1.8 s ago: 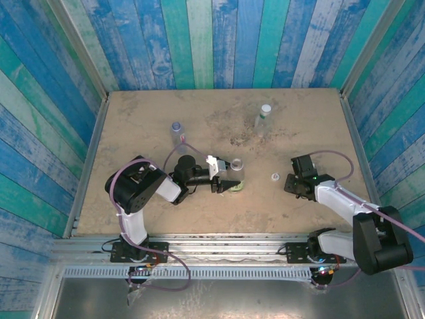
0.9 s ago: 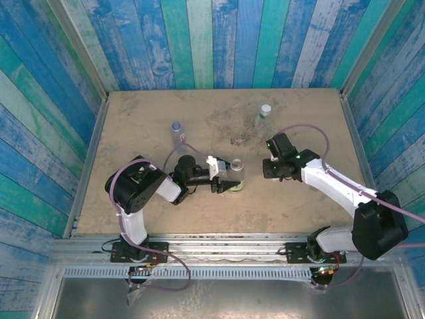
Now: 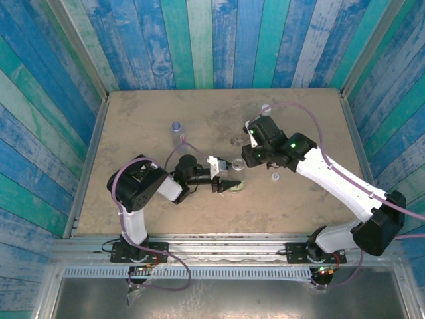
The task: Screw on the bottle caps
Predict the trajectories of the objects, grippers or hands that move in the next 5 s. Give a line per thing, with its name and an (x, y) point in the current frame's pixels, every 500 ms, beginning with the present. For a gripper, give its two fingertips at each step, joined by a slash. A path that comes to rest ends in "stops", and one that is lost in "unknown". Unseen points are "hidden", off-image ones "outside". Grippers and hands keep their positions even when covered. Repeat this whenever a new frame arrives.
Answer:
robot's right gripper: (243, 155)/(253, 152) (238, 158)/(247, 154) (234, 164)/(243, 159) (233, 163)/(242, 158) (233, 163)/(241, 158) (230, 165)/(241, 158) (232, 159)/(245, 152) (238, 157)/(245, 154) (239, 158)/(242, 157) (242, 165)/(245, 163) (239, 156)/(243, 154)

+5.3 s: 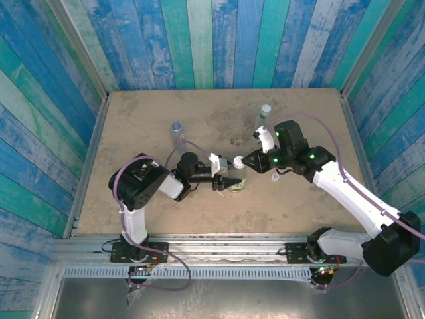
green-label bottle: (237, 175) (236, 174) (234, 178) (233, 181) (232, 182) (231, 179) (231, 175) (230, 181) (229, 185) stops
large white cap: (239, 161) (239, 160) (239, 166) (239, 171) (239, 173) (239, 170) (239, 165) (238, 171) (238, 176) stops
robot's left gripper: (239, 168)/(241, 180) (238, 166)/(240, 179) (236, 172)/(238, 185) (234, 177)/(235, 191) (234, 177)/(235, 191) (233, 169)/(236, 183) (232, 165)/(236, 179) (232, 175)/(234, 189) (232, 179)/(233, 193) stops
robot's right gripper: (242, 162)/(245, 160) (245, 169)/(255, 158) (244, 191)/(247, 167) (245, 182)/(244, 164) (241, 181)/(240, 169) (238, 173)/(241, 164) (235, 173)/(246, 164) (245, 185)/(245, 168) (241, 184)/(240, 170) stops

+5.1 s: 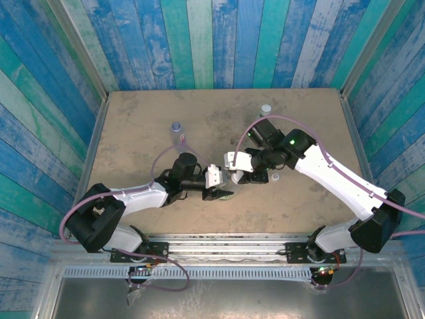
robot's left gripper: (232, 180)/(233, 193) (232, 170)/(235, 183) (235, 167)/(238, 180) (236, 184)/(236, 198) (237, 186)/(235, 199) (237, 180)/(237, 194) (236, 173)/(238, 187) (238, 182)/(238, 196) (238, 185)/(237, 199) (238, 178)/(239, 192) (237, 173)/(240, 186)
robot's right gripper: (239, 183)/(238, 170) (237, 172)/(240, 164) (240, 175)/(252, 164) (243, 188)/(245, 171) (241, 189)/(241, 177) (240, 183)/(242, 174) (238, 178)/(250, 171) (242, 188)/(246, 172) (240, 188)/(241, 177) (237, 180)/(241, 172) (236, 173)/(246, 167)

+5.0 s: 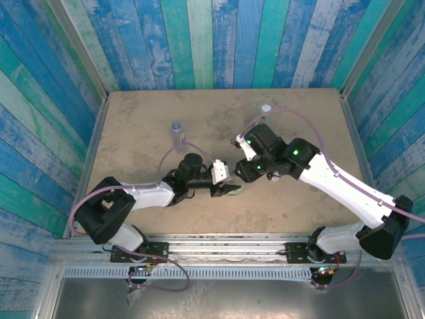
green-label bottle: (236, 180) (236, 177) (236, 181) (235, 182) (264, 149) (271, 141) (278, 133) (285, 125) stops
large white cap: hidden (237, 164) (238, 168) (237, 169) (270, 134) hidden hidden hidden hidden hidden (291, 109)
robot's left gripper: (237, 173)/(240, 186) (238, 170)/(239, 183) (238, 174)/(239, 188) (237, 169)/(239, 192) (215, 165)/(227, 185) (219, 162)/(232, 181) (216, 162)/(230, 180) (194, 143)/(214, 155) (175, 117)/(199, 122) (172, 116)/(195, 119) (170, 123)/(193, 125)
robot's right gripper: (236, 173)/(246, 167) (240, 178)/(251, 161) (232, 175)/(238, 164) (232, 173)/(238, 165) (264, 137)/(273, 134) (287, 110)/(296, 110) (283, 111)/(300, 109) (284, 106)/(307, 103) (245, 133)/(264, 123) (240, 141)/(259, 130) (241, 144)/(259, 133)

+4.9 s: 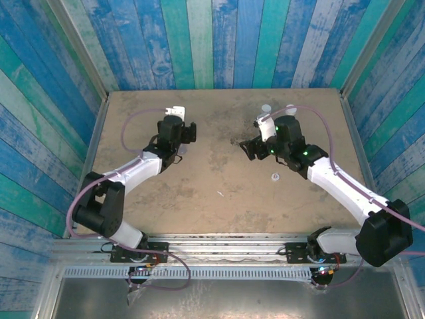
clear bluish bottle: (179, 138) (181, 138) (183, 138) (205, 154) (228, 170) (228, 171) stops
robot's left gripper: (170, 122)/(192, 124) (174, 127)/(189, 128) (178, 128)/(190, 129) (216, 143)/(225, 151) (233, 160)/(238, 172) (228, 163)/(237, 182) (224, 159)/(235, 179) (226, 159)/(236, 178) (229, 161)/(236, 174) stops
robot's right gripper: (241, 144)/(259, 133) (244, 145)/(262, 133) (245, 146)/(264, 135) (262, 150)/(283, 143) (264, 153)/(284, 146) (263, 154)/(283, 148) (264, 156)/(286, 152) (265, 158)/(286, 157) (265, 159)/(286, 158) (268, 164)/(287, 164) (269, 173)/(282, 172)

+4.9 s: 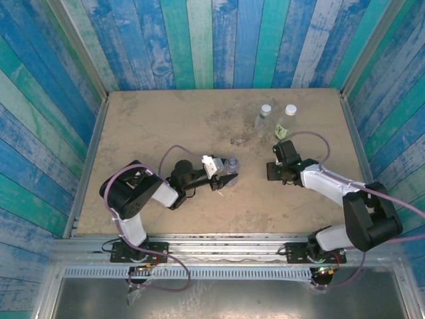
robot's right gripper: (268, 171)/(282, 170) (270, 175)/(281, 174) (272, 177)/(279, 176) (270, 174)/(277, 173) (250, 161)/(257, 159) (240, 158)/(247, 154) (231, 158)/(238, 154) (230, 157)/(237, 153) (231, 157)/(237, 153) (228, 158)/(239, 151) (236, 154)/(244, 150)

